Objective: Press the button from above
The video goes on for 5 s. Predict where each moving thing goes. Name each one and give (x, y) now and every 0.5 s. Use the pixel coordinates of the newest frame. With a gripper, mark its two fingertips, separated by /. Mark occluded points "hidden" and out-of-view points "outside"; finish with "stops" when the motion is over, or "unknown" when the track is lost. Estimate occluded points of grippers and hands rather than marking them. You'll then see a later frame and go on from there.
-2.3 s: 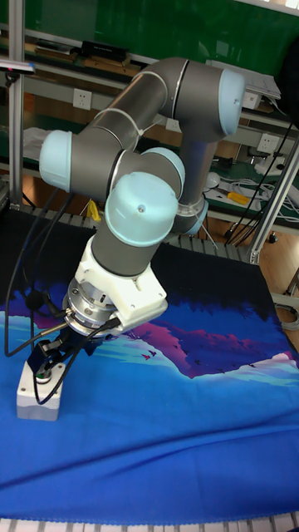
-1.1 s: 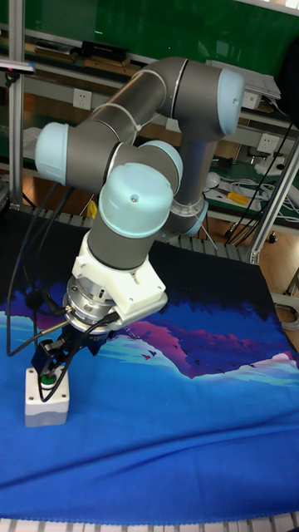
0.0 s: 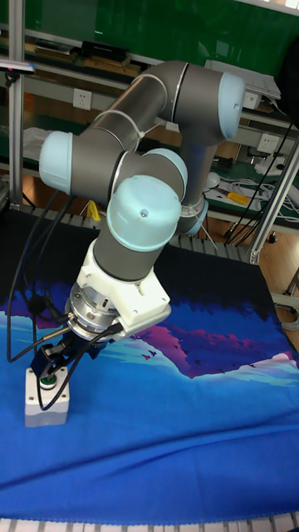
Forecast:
black two-finger gripper: (48, 380)/(93, 358) (48, 380)/(93, 358) (48, 380)/(94, 358) (49, 381)/(94, 359) (50, 380)/(97, 358) (51, 379)/(100, 358) (51, 380)/(99, 359) (52, 381)/(98, 361) (51, 382)/(97, 364) (50, 383)/(96, 367) (50, 382)/(95, 367)

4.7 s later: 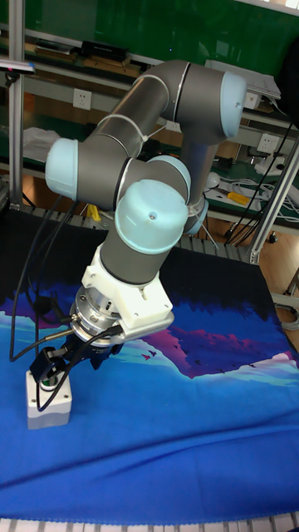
black two-finger gripper: (50, 383)/(95, 368) (50, 382)/(96, 366) (50, 381)/(96, 364) (50, 379)/(96, 362) (50, 380)/(94, 364) (49, 381)/(92, 367) (49, 384)/(90, 371) (48, 386)/(89, 376) (47, 382)/(89, 369) (48, 381)/(91, 366) (50, 382)/(95, 364)

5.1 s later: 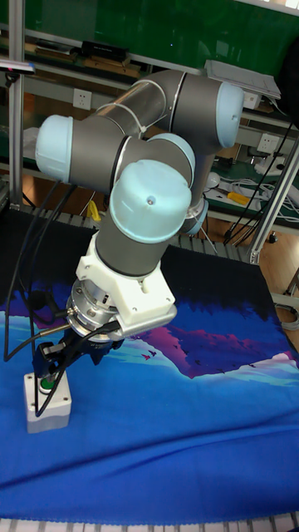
black two-finger gripper: (50, 382)/(95, 364) (53, 384)/(99, 366) (56, 386)/(103, 369) (54, 385)/(100, 369) (51, 384)/(96, 369) (49, 384)/(93, 369) (49, 382)/(88, 370) (55, 377)/(76, 374) (57, 377)/(66, 378) (53, 382)/(59, 382) (48, 387)/(52, 387)

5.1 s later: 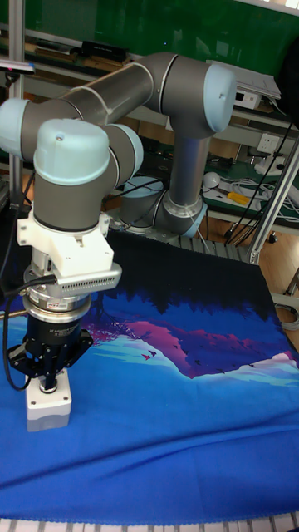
black two-finger gripper: (47, 388)/(50, 388) (47, 387)/(50, 386) (46, 385)/(50, 385) (46, 383)/(50, 383) (46, 381)/(50, 381) (47, 381)/(50, 381) (47, 381)/(51, 381) (48, 382)/(51, 381) (48, 383)/(51, 383) (48, 385)/(51, 385) (51, 385)/(54, 385)

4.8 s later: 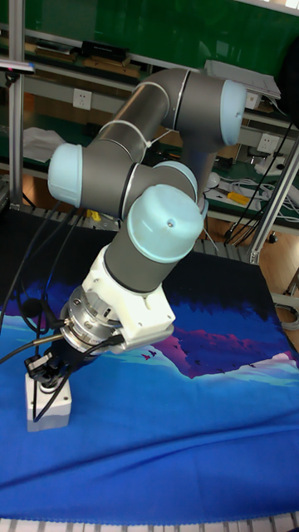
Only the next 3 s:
white and grey box with green button: (48, 400) (54, 403) (60, 405) stops
black two-finger gripper: (48, 386)/(51, 386) (56, 384)/(59, 383) (63, 381)/(66, 381) (61, 369)/(64, 368) (68, 384)/(73, 383) (76, 399)/(81, 398) (82, 410)/(88, 410)

